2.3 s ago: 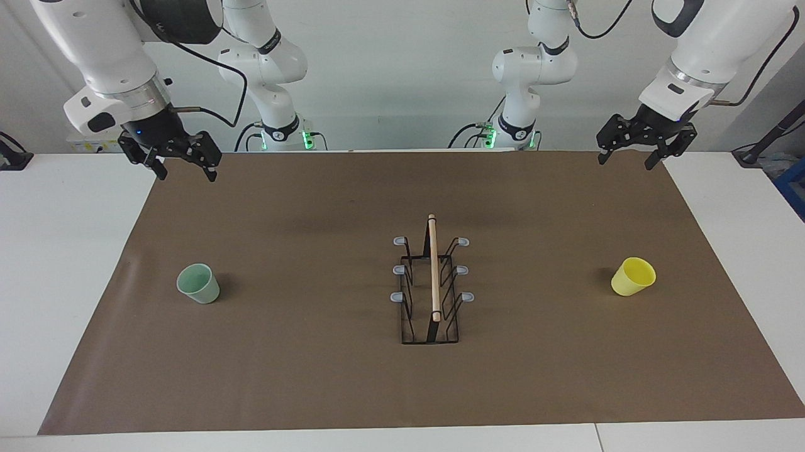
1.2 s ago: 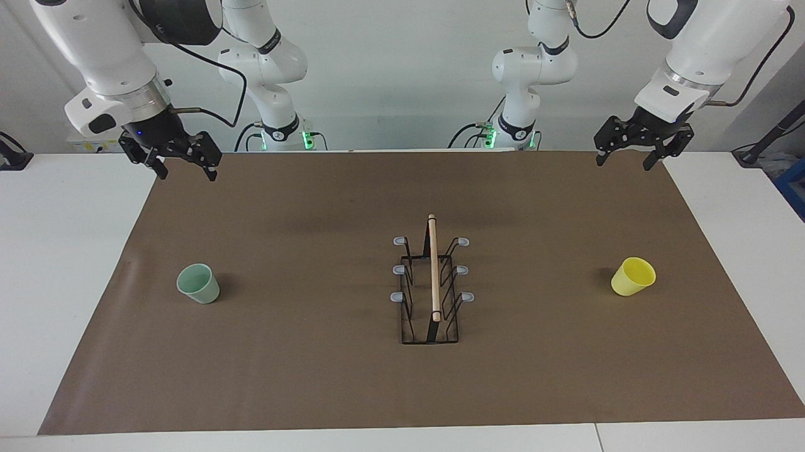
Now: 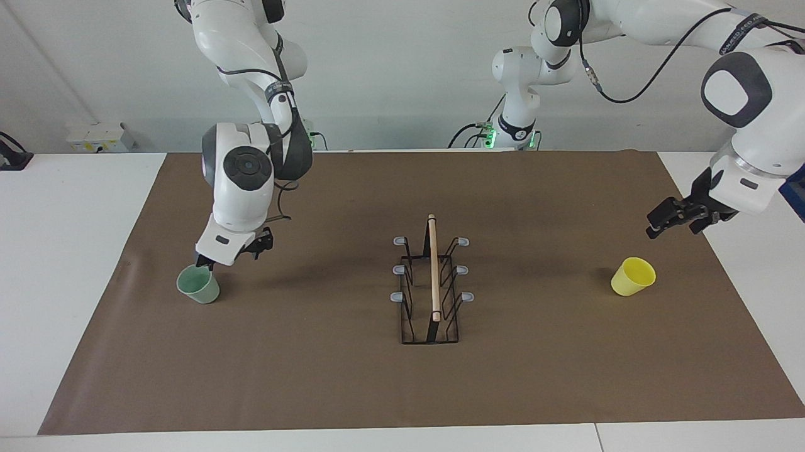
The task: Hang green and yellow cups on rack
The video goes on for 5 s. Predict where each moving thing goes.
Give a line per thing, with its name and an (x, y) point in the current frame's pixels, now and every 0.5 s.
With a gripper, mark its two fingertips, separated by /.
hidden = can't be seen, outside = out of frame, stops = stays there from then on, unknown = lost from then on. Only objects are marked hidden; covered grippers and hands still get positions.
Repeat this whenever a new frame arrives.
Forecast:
green cup: (197, 284) (197, 284) (197, 284) (197, 284) (197, 284) (196, 283) (192, 284) (188, 284) (193, 278) (214, 267) (237, 252)
robot's left gripper: (653, 233)/(693, 229) (676, 261)/(703, 247) (684, 298)/(693, 275) (685, 308)/(676, 279) (674, 299)/(652, 269) (664, 284)/(638, 257) (648, 288)/(622, 261) (640, 296)/(612, 270) (641, 295)/(613, 270) (633, 296)/(609, 274) (628, 298)/(608, 279)
robot's right gripper: (210, 267)/(251, 257) (216, 278)/(238, 251) (220, 283)/(229, 253) (207, 291)/(214, 261) (203, 299)/(208, 269) (198, 304)/(201, 273) (193, 307)/(196, 277) (190, 305)/(193, 283) (184, 295)/(197, 274) (194, 283)/(215, 263) (227, 266)/(252, 246)

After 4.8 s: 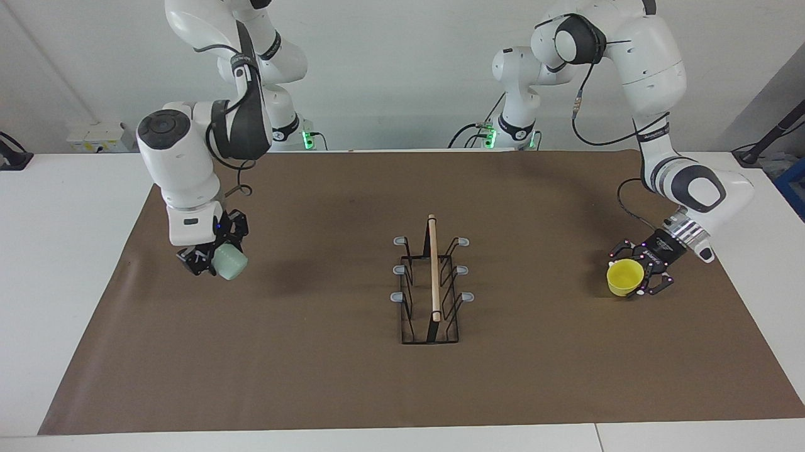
green cup: (226, 260) (251, 242) (271, 232) (309, 220) (357, 218) (387, 223) (402, 232) (402, 233) (402, 237) (400, 244) (399, 246)
yellow cup: (625, 277) (635, 278) (658, 272) (642, 256) (618, 243) (582, 233) (554, 232) (525, 229) (500, 225) (491, 232) (479, 237)
robot's left gripper: (628, 297)/(608, 278) (642, 299)/(620, 281) (667, 294)/(644, 275) (647, 279)/(632, 260) (626, 265)/(619, 248) (584, 252)/(585, 240) (555, 250)/(563, 237) (524, 246)/(537, 235) (497, 241)/(514, 230) (490, 245)/(507, 235) (481, 251)/(498, 241)
robot's right gripper: (213, 273)/(237, 254) (244, 254)/(269, 233) (269, 252)/(292, 226) (303, 239)/(324, 212) (372, 231)/(391, 206) (388, 241)/(407, 216) (404, 248)/(420, 224) (403, 249)/(419, 225) (402, 253)/(419, 230) (400, 259)/(417, 237) (398, 262)/(415, 240)

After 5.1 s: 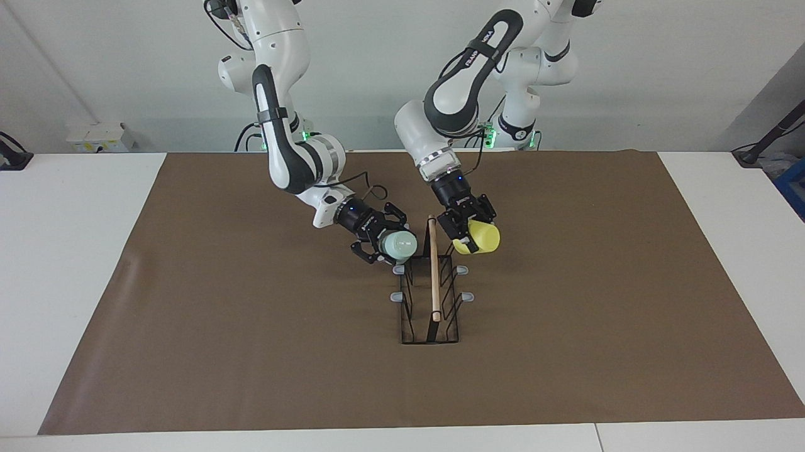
yellow cup: (477, 237) (465, 237) (462, 235) (457, 247) stops
robot's left gripper: (478, 252)/(495, 241) (466, 252)/(482, 243) (463, 249)/(480, 239) (457, 246)/(479, 234) (460, 244)/(485, 228) (476, 246)/(508, 223) (507, 244)/(546, 226) (548, 223)/(592, 217) (579, 197)/(623, 200) (599, 176)/(643, 179) (609, 168)/(653, 171)
robot's right gripper: (397, 263)/(416, 239) (392, 265)/(415, 235) (361, 267)/(387, 239) (307, 277)/(333, 251) (219, 277)/(242, 253) (151, 269)/(177, 241) (150, 266)/(189, 240) (202, 253)/(246, 237) (179, 179)/(227, 176) (152, 158)/(199, 157) (159, 162)/(207, 161)

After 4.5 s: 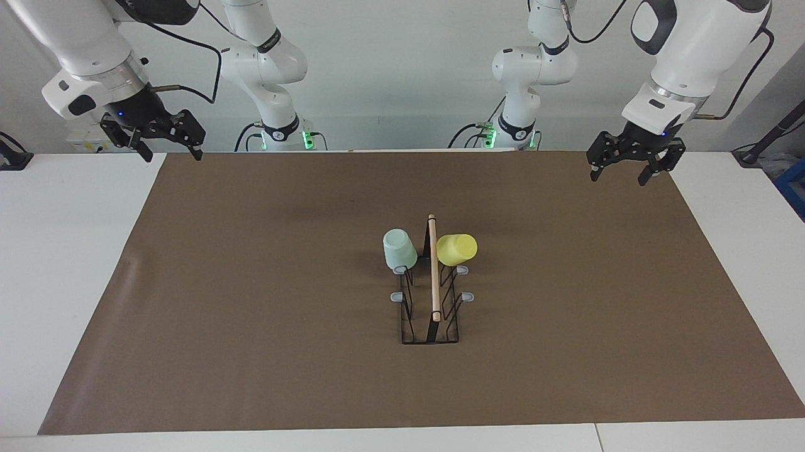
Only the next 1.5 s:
robot's left gripper: (596, 178)/(640, 181) (609, 169)/(652, 171) stops
robot's right gripper: (152, 158)/(198, 157) (156, 161)/(205, 160) (166, 163)/(214, 161) (167, 164)/(214, 161)

